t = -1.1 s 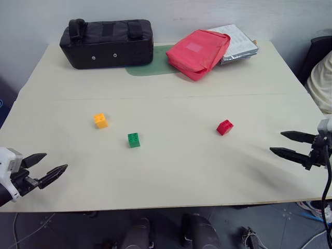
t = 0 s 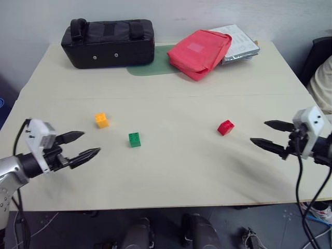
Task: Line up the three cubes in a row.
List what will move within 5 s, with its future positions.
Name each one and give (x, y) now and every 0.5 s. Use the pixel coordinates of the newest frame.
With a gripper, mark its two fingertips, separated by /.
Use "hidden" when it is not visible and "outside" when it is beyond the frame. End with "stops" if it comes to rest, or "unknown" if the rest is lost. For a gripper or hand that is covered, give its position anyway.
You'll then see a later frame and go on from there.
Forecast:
red toy cube: (225, 127) (225, 127) (225, 131) (216, 152) (202, 176) stops
green toy cube: (134, 140) (134, 140) (134, 140) (134, 140) (134, 140) (135, 140) (137, 139) (138, 139) (135, 140) (137, 140) (154, 165)
left gripper: (85, 133)/(101, 148) (136, 124)/(141, 150) (145, 125)/(149, 153) (152, 139)/(150, 168) (157, 149)/(152, 180) (143, 150)/(142, 179) (92, 153)/(105, 172) (111, 131)/(122, 152) (137, 130)/(142, 150) (137, 136)/(141, 147) (157, 161)/(156, 174)
right gripper: (264, 122)/(250, 139) (236, 114)/(222, 126) (223, 124)/(215, 133) (209, 146)/(208, 158) (193, 169)/(196, 186) (197, 164)/(199, 189) (216, 140)/(218, 169) (212, 135)/(214, 165) (213, 138)/(211, 167) (211, 135)/(209, 164) (216, 162)/(222, 195)

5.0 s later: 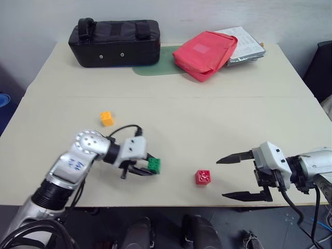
green toy cube: (154, 165) (163, 174) stops
yellow toy cube: (106, 118) (106, 118) (106, 118) (105, 119) (102, 120) (106, 118) (102, 119) (104, 119) (110, 140) (116, 165) (120, 173)
left gripper: (157, 161)/(156, 174) (165, 169)/(164, 182) (164, 167)/(164, 182) (145, 159)/(147, 184) (81, 152)/(94, 171) (68, 129)/(83, 146) (101, 106)/(111, 122) (106, 114)/(115, 126) (115, 136)/(118, 147) (125, 161)/(122, 174) (129, 169)/(125, 182)
right gripper: (216, 162)/(222, 195) (217, 164)/(223, 197) (217, 161)/(222, 193) (215, 152)/(219, 183) (213, 130)/(214, 159) (213, 128)/(212, 156) (219, 134)/(215, 162) (224, 132)/(216, 160) (224, 142)/(222, 172) (225, 155)/(228, 187) (225, 159)/(229, 191)

